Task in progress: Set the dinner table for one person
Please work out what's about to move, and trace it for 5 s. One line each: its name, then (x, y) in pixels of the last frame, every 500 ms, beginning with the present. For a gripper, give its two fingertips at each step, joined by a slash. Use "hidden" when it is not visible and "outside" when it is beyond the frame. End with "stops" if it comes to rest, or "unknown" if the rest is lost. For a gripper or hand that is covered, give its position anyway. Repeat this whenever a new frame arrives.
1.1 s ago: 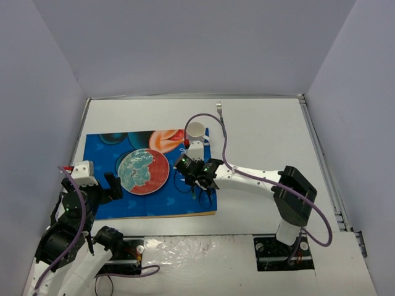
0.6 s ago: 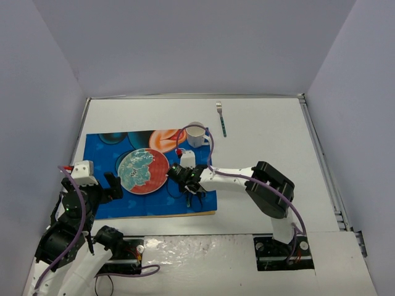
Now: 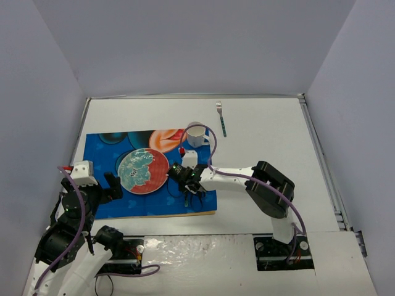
green-handled fork: (222, 120) (222, 120) (222, 120) (222, 120) (222, 120) (224, 123) (229, 125) (220, 118) (199, 130) (191, 136) (189, 136)
robot's left gripper: (93, 181)/(119, 177) (93, 181)/(118, 177) (93, 181)/(118, 177) (93, 181)/(118, 177) (90, 182)/(116, 177) (89, 182)/(114, 177) (99, 178)/(123, 173) (145, 137)/(164, 131) (166, 110)/(183, 104) (175, 114)/(188, 110) (176, 117)/(188, 114)
robot's right gripper: (184, 186)/(185, 186) (182, 185)/(189, 185) (190, 148)/(201, 149) (229, 118)/(239, 120) (221, 120)/(229, 120) (223, 124)/(225, 124) (235, 139)/(236, 139) (221, 127)/(222, 127) (197, 144)/(198, 144) (194, 146)/(195, 146) (192, 147)/(193, 146)

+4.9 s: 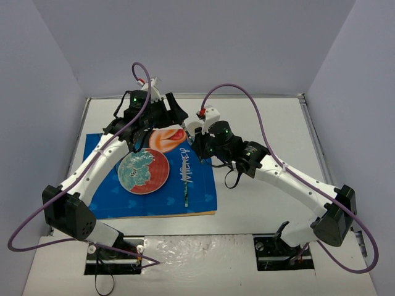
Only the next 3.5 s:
green-handled fork: (189, 136) (187, 137) (182, 140) (167, 145) (145, 157) (130, 172) (114, 183) (105, 188)
robot's left gripper: (176, 117)/(188, 114) (178, 116)/(184, 115) (177, 118)/(177, 118) (156, 120)/(156, 120) (137, 132)/(137, 132) (122, 149)/(122, 149) (109, 162)/(109, 162) (107, 163)/(107, 163)
robot's right gripper: (192, 147)/(193, 146) (189, 149)/(190, 149) (188, 151)/(189, 150) (178, 156)/(196, 149) (196, 155)/(215, 147) (213, 165)/(230, 155) (213, 168)/(231, 158) (214, 170)/(232, 159)

